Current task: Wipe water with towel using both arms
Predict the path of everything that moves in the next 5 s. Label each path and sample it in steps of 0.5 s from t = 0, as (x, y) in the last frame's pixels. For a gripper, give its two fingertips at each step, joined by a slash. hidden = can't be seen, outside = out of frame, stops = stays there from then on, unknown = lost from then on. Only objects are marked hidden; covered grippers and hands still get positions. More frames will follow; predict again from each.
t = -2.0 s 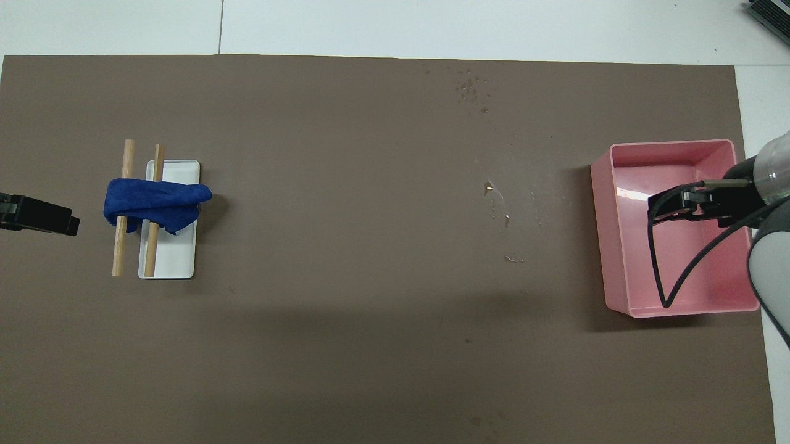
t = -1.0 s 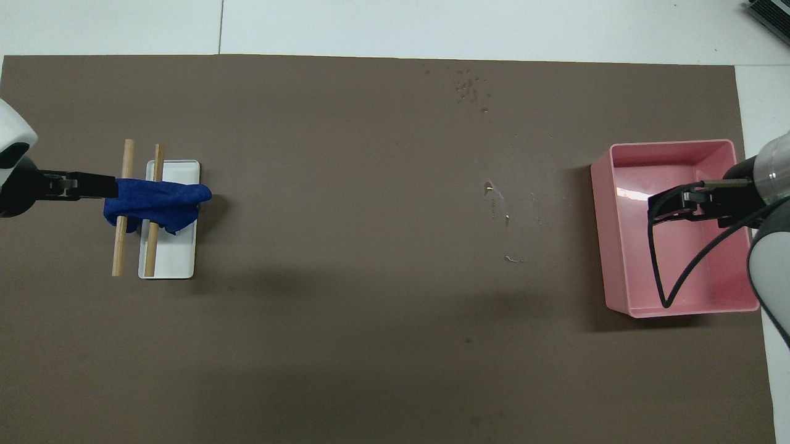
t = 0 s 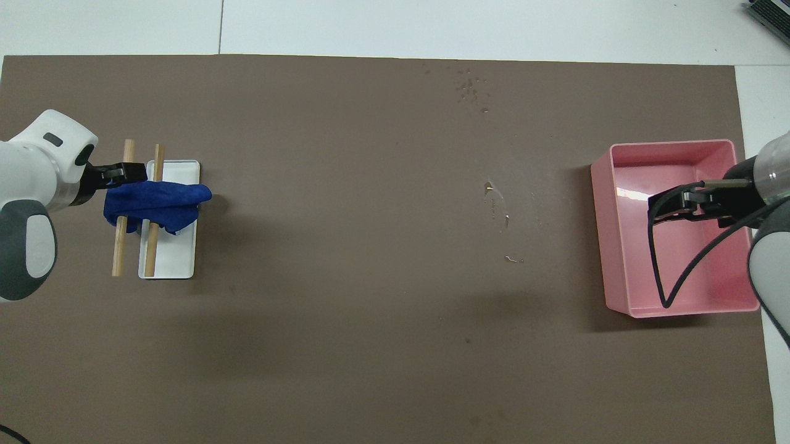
blue towel: (156, 203) (156, 203) (155, 203) (153, 202) (149, 198) (147, 195) (257, 201) (341, 174) (396, 171) stops
robot's left gripper: (131, 175)/(78, 185) (132, 183)/(92, 191) (130, 184)/(97, 190) (122, 183)/(104, 187) (115, 182)/(105, 185) (100, 170)/(90, 176) (221, 174)/(217, 185) (307, 150)/(310, 163) (362, 156)/(365, 169) (366, 159)/(369, 171) (368, 159)/(371, 172)
robot's right gripper: (718, 221)/(652, 218) (718, 221)/(652, 218) (718, 221)/(652, 218) (718, 221)/(652, 218) (718, 221)/(652, 218) (718, 221)/(652, 218) (718, 221)/(652, 218) (718, 221)/(652, 218) (718, 221)/(652, 218) (720, 221)/(654, 218) (619, 226)/(565, 197)

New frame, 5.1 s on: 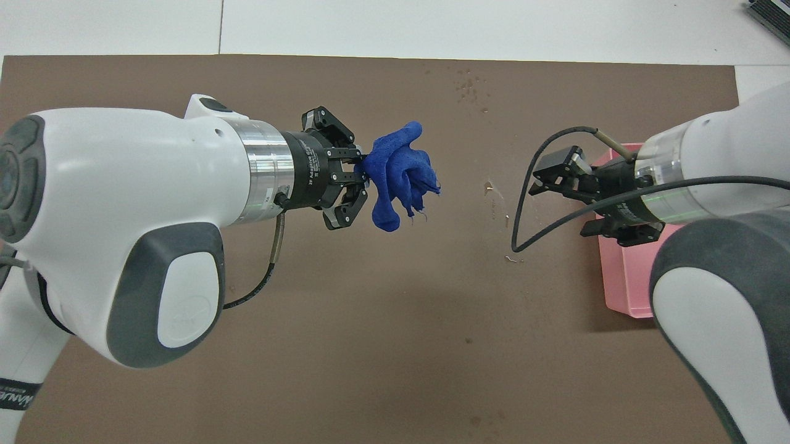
blue towel: (401, 174) (421, 180) (442, 184) (446, 184) (448, 186) (452, 182) (465, 154) (480, 120) (481, 122) (481, 155) (496, 208)
robot's left gripper: (368, 158)/(371, 171) (391, 163)/(394, 176) (427, 178)/(430, 191) (431, 176)/(434, 189) (432, 176)/(435, 189) (421, 152)/(432, 206) (346, 103)/(345, 175) (290, 122)/(255, 174) (221, 160)/(160, 178) (134, 207)/(64, 209) (91, 220)/(18, 222)
robot's right gripper: (582, 228)/(534, 191) (489, 211)/(470, 150) (447, 198)/(437, 135) (438, 181)/(433, 156) (437, 171)/(436, 163) (444, 159)/(443, 151) (453, 126)/(451, 119) (470, 91)/(466, 86) (470, 84)/(466, 80) (469, 151)/(465, 147) (492, 205)/(488, 201)

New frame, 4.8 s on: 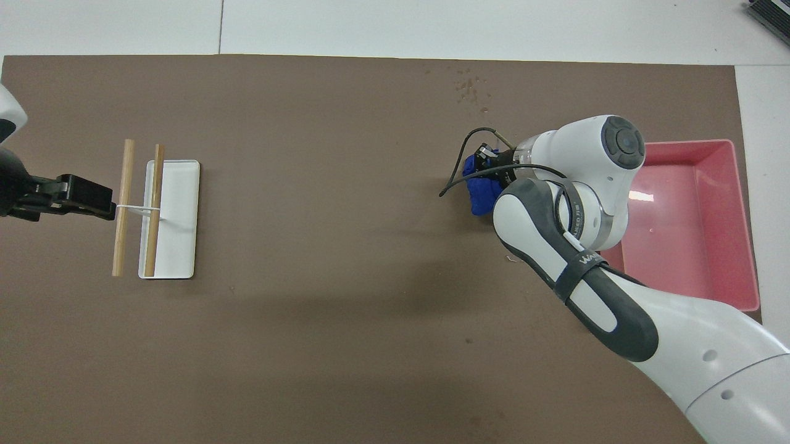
blue towel: (486, 186) (507, 232) (530, 284) (610, 260) (679, 242) (688, 251) (678, 267) (654, 272) stops
robot's left gripper: (102, 211)/(29, 213) (99, 227)/(28, 229) (84, 220)/(9, 221) (89, 228)/(16, 229) stops
robot's right gripper: (478, 181)/(474, 177) (501, 234)/(497, 230) (518, 286)/(514, 282) (602, 237)/(597, 232) (673, 222)/(667, 218) (683, 240)/(678, 236) (670, 264)/(666, 261) (701, 262)/(670, 242) (736, 227)/(681, 210) (767, 205)/(700, 195) (739, 190)/(667, 187)

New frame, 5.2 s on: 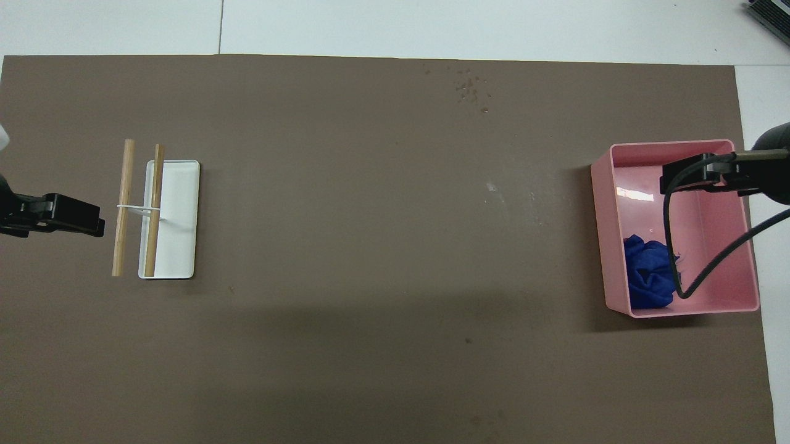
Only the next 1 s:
robot's left gripper: (88, 228)/(15, 230) (84, 204)/(11, 206) (86, 204)/(12, 206)
robot's right gripper: (738, 188)/(665, 186) (741, 204)/(668, 202) (750, 211)/(676, 208)

